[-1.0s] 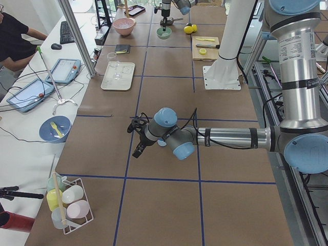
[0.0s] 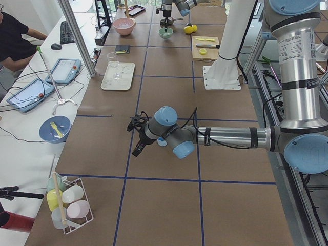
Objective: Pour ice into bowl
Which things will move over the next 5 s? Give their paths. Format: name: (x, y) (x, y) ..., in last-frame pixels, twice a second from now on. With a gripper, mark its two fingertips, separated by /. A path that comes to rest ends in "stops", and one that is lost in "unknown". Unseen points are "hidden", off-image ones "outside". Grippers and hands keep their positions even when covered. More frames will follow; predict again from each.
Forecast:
robot's left gripper: (134, 154)/(142, 141) (134, 154)/(142, 141) (134, 154)/(142, 141) (134, 154)/(142, 141) (137, 158)/(145, 144) (128, 164)/(137, 149) (133, 166)/(140, 149) (136, 168)/(142, 151) (138, 168)/(144, 150) (145, 175)/(149, 157) (150, 173)/(153, 154)
robot's right gripper: (165, 32)/(165, 32) (165, 32)/(165, 32) (166, 34)/(166, 34) (166, 31)/(166, 29) (165, 22)/(165, 20) (164, 13)/(163, 10) (162, 8)/(161, 4) (162, 6)/(160, 3) stops

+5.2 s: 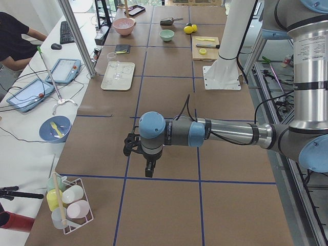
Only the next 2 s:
robot's left gripper: (151, 174)/(155, 155) (152, 181)/(157, 163) (146, 181)/(152, 163) stops

